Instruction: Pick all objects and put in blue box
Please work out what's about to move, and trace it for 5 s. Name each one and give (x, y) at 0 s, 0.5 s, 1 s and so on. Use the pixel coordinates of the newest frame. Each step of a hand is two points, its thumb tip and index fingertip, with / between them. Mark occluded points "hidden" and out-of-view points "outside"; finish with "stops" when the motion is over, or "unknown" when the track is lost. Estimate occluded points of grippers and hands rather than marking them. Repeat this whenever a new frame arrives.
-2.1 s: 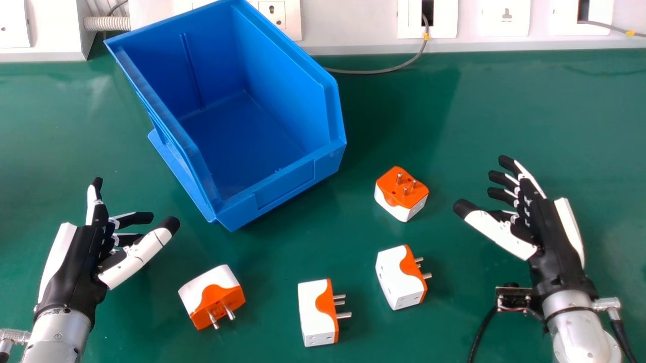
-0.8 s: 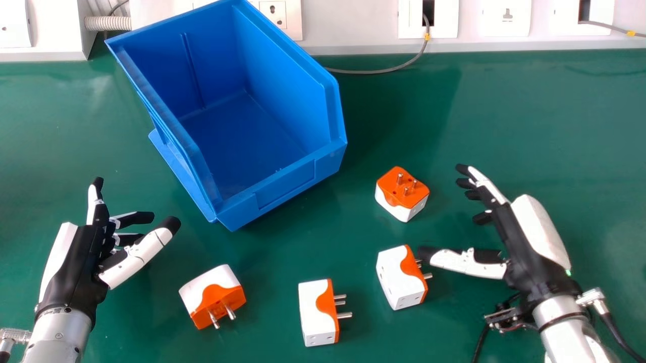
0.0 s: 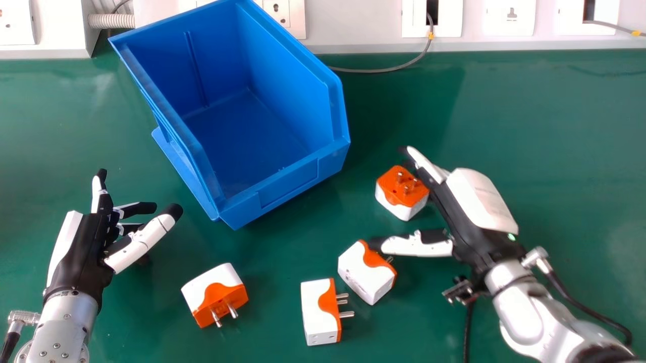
orange and white plug adapter: (402, 194) (396, 190) (394, 190) (395, 195) (399, 208) (402, 219) (404, 222) (406, 224) (406, 224) (410, 221) (379, 224)
orange and white plug adapter: (367, 272) (368, 271) (366, 270) (382, 312) stops
left robot hand: (178, 209)/(102, 171) (181, 205)/(106, 167) (182, 204)/(107, 166) (186, 206)/(113, 168) stops
right robot hand: (369, 244)/(403, 149) (354, 215)/(386, 106) (354, 231)/(359, 134) (378, 255)/(359, 167) (378, 254)/(362, 187) (376, 252)/(364, 202) (370, 244)/(359, 198) (365, 235)/(355, 190) (361, 221)/(352, 174) (381, 222)/(368, 187) (403, 266)/(376, 177)

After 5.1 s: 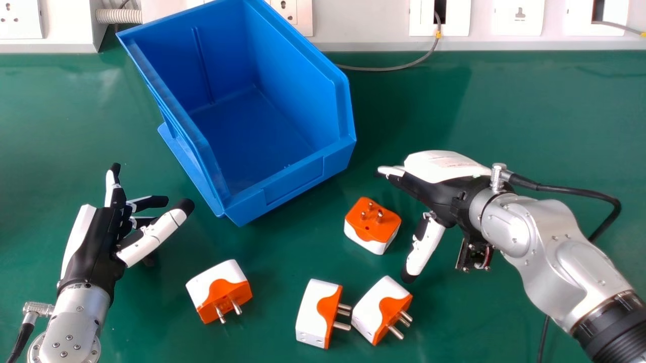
orange and white plug adapter: (371, 225) (371, 225) (362, 228) (357, 231) (363, 238) (369, 244) (375, 251) (381, 259) (374, 254) (357, 249) (353, 249)
orange and white plug adapter: (382, 312) (382, 312) (376, 323) (371, 333) (369, 332) (367, 331) (366, 331) (366, 331) (370, 332) stops
right robot hand: (407, 277)/(376, 173) (402, 280)/(374, 164) (385, 289)/(340, 177) (372, 296)/(314, 191) (369, 295)/(319, 206) (366, 294)/(324, 222) (364, 293)/(330, 234) (362, 291)/(336, 243) (354, 281)/(334, 238) (339, 258)/(320, 211) (334, 253)/(314, 205)

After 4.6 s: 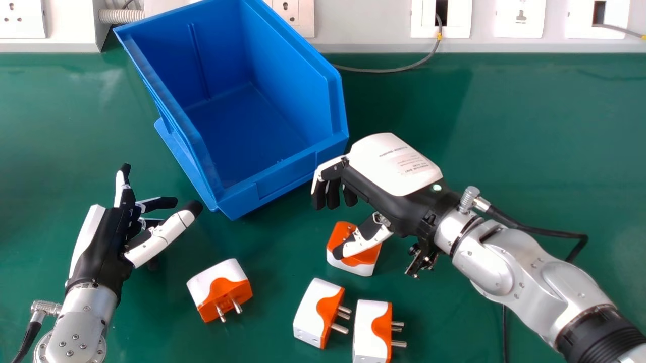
orange and white plug adapter: (353, 249) (353, 249) (353, 249) (354, 229) (354, 222) (354, 222) (356, 225) (358, 228) (360, 234) (361, 239) (362, 241)
right robot hand: (336, 254)/(317, 206) (333, 253)/(314, 205) (362, 273)/(333, 218) (388, 296)/(336, 202) (391, 304)/(334, 187) (370, 292)/(316, 181) (369, 287)/(319, 192) (374, 285)/(328, 207) (371, 283)/(329, 210) (368, 281)/(334, 217) (365, 276)/(342, 223)

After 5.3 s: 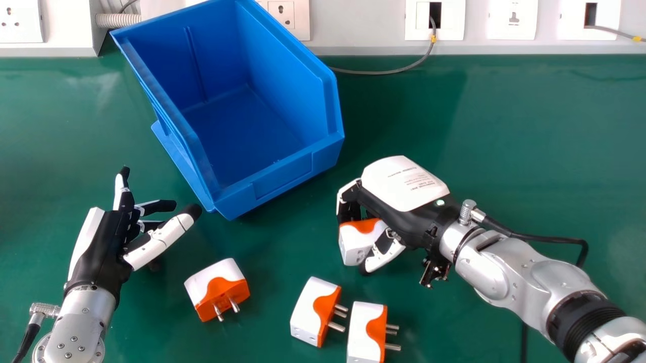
orange and white plug adapter: (363, 241) (355, 233) (354, 231) (354, 231) (354, 231) (354, 231) (353, 231) (349, 233) (347, 236) stops
right robot hand: (363, 270)/(343, 223) (350, 242)/(332, 197) (347, 230)/(329, 181) (346, 227)/(329, 177) (358, 254)/(336, 173) (369, 285)/(342, 173) (363, 302)/(333, 187) (359, 302)/(323, 189) (356, 299)/(315, 185) (356, 296)/(310, 189) (354, 291)/(315, 204)

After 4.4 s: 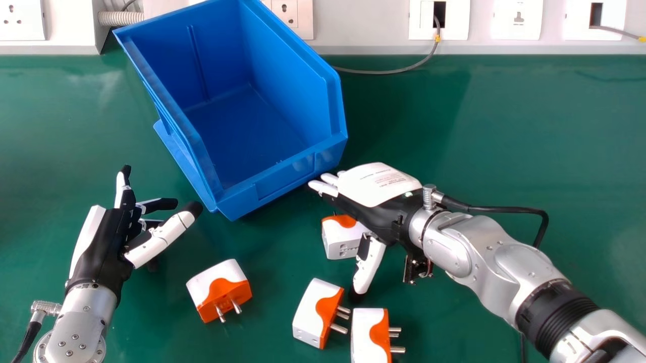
orange and white plug adapter: (347, 236) (350, 238) (353, 241) (355, 243) (356, 245) (360, 222) (356, 218) (355, 213) (348, 190) (334, 168) (304, 173)
right robot hand: (356, 297)/(309, 186) (354, 292)/(314, 201) (352, 287)/(320, 217) (350, 282)/(325, 233) (350, 281)/(327, 236) (350, 253)/(332, 211) (344, 248)/(327, 203) (343, 241)/(325, 197) (340, 217)/(321, 169) (324, 194)/(308, 141) (293, 172)/(278, 117)

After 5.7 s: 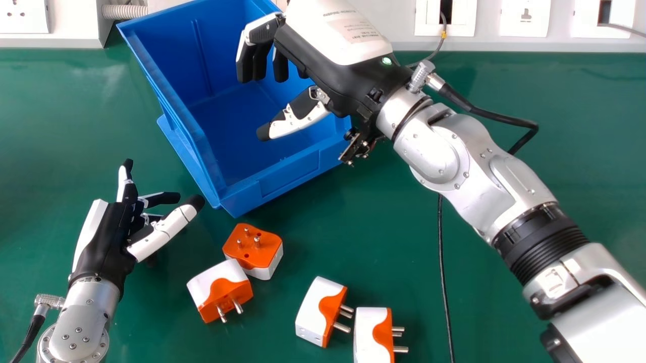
right robot hand: (260, 133)/(243, 79) (264, 145)/(247, 94) (289, 186)/(265, 137) (313, 228)/(282, 181) (332, 268)/(282, 206) (349, 308)/(277, 226) (362, 335)/(297, 229) (344, 361)/(282, 256) (338, 362)/(276, 287) (335, 362)/(273, 293) (329, 362)/(265, 285)

